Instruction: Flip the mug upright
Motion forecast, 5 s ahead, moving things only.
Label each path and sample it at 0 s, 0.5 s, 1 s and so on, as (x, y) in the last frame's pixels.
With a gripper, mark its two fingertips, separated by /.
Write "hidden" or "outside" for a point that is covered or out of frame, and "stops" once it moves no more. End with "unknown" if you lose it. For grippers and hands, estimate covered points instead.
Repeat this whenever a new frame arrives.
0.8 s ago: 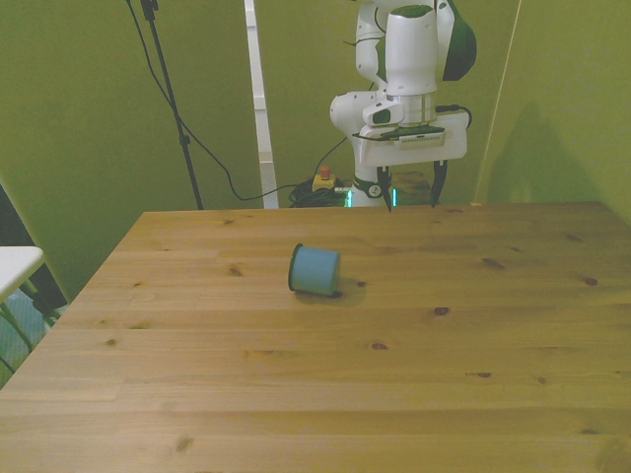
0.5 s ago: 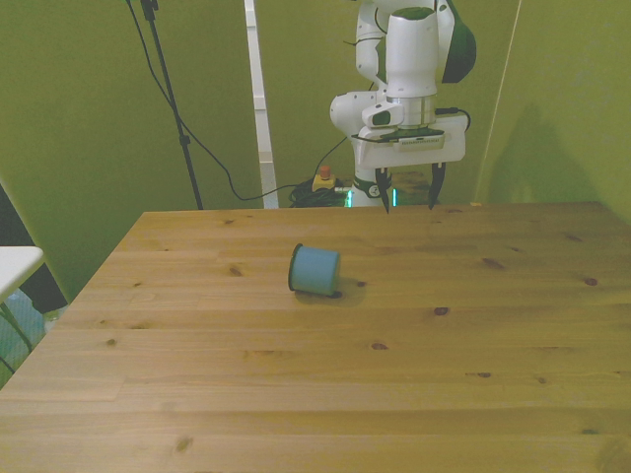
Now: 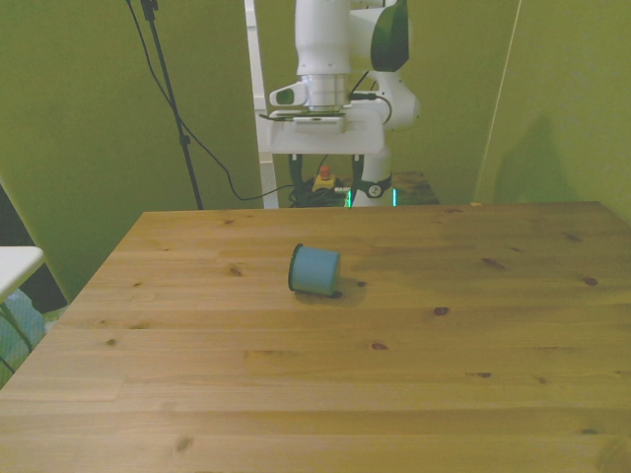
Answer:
blue enamel mug: (314, 270) (314, 270) (314, 270) (314, 270) (314, 270) (314, 270) (314, 270) (318, 271) (320, 270) (314, 265) (306, 260)
gripper: (316, 200)/(359, 201) (275, 211)/(318, 213) (275, 252)/(316, 247) (287, 260)/(326, 250) (306, 264)/(341, 245) (315, 271)/(347, 247) (327, 278)/(357, 252) (331, 278)/(358, 255) (337, 273)/(353, 260) (326, 259)/(331, 256) (319, 239)/(319, 239)

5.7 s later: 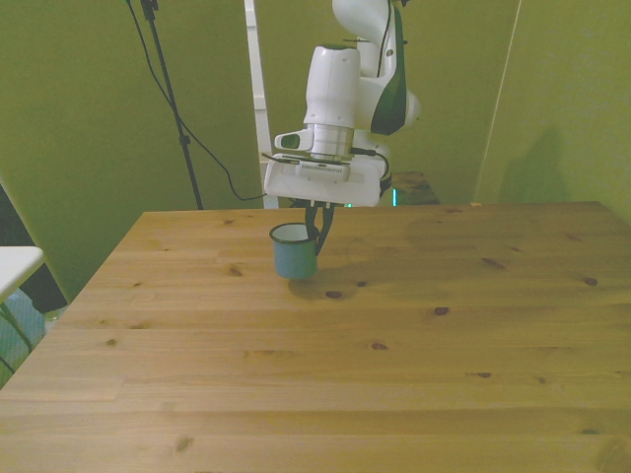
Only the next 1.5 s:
gripper: (316, 248)/(316, 248) (318, 254)/(318, 254) (318, 256)/(320, 256) (318, 228)/(337, 229)

